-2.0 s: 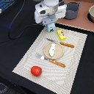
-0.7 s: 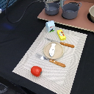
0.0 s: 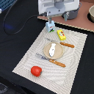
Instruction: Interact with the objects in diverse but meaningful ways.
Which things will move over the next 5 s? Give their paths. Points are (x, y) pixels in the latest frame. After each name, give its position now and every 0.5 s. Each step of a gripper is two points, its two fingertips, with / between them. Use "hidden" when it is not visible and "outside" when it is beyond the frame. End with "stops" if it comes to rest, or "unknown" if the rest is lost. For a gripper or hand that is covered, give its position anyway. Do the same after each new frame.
white toy fish: (52, 50) (52, 50) (52, 50) (52, 50) (52, 50) (52, 50) (52, 50) (53, 50) (56, 48) (52, 41) (48, 33)
gripper: (50, 19)/(64, 16) (50, 29)/(64, 28) (47, 35)/(60, 34) (43, 40)/(57, 40) (42, 46)/(55, 46) (45, 47)/(58, 50) (46, 47)/(59, 51) (49, 49)/(57, 51) (53, 47)/(57, 48) (55, 35)/(60, 36) (47, 29)/(52, 31)

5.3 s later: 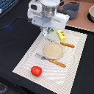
white toy fish: (46, 29) (44, 33) (42, 38) (41, 41) (39, 43) (38, 44) stops
gripper: (43, 28)/(48, 30) (39, 29)/(43, 31) (38, 34)/(42, 36) (37, 40)/(41, 42) (34, 42)/(40, 45) (32, 36)/(43, 41) (32, 29)/(45, 33) (30, 29)/(46, 29) (29, 34)/(42, 28) (25, 41)/(34, 32) (24, 50)/(33, 39)

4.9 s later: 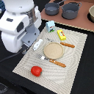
red toy tomato: (36, 71) (36, 71) (36, 71) (36, 71) (36, 71) (36, 71) hidden hidden hidden (26, 58) (23, 56)
gripper: (23, 49)/(32, 37) (27, 57)/(36, 45) (30, 66)/(39, 53) (29, 72)/(39, 59) (29, 74)/(38, 61) (30, 75)/(38, 62) (30, 76)/(37, 66) (31, 74)/(36, 66) (27, 66)/(32, 59) (22, 60)/(27, 53) (18, 56)/(23, 50)

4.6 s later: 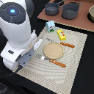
red toy tomato: (26, 58) (23, 55) (19, 52) (17, 50) stops
gripper: (21, 59)/(26, 53) (17, 56)/(22, 50) (13, 53)/(18, 47) (11, 52)/(17, 45) (9, 45)/(19, 36) (14, 33)/(23, 23) (26, 33)/(34, 23) (34, 36)/(42, 26) (39, 36)/(49, 27) (37, 37)/(48, 31) (32, 36)/(46, 35)

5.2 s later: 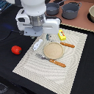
white toy fish: (38, 45) (38, 45) (38, 45) (38, 45) (37, 45) (38, 45) (40, 38) (44, 31) (50, 30) (52, 34) (53, 41)
gripper: (32, 35)/(46, 37) (33, 35)/(45, 39) (32, 37)/(43, 41) (30, 40)/(41, 45) (31, 42)/(40, 46) (34, 43)/(38, 45) (36, 38)/(40, 39) (41, 28)/(45, 29) (46, 27)/(51, 28) (51, 32)/(56, 33) (53, 39)/(58, 41)

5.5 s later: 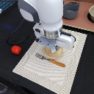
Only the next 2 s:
white toy fish: (55, 47) (55, 48) (55, 49) stops
gripper: (51, 45)/(55, 47) (47, 46)/(55, 50) (48, 44)/(61, 49) (52, 30)/(67, 33) (55, 20)/(71, 15)

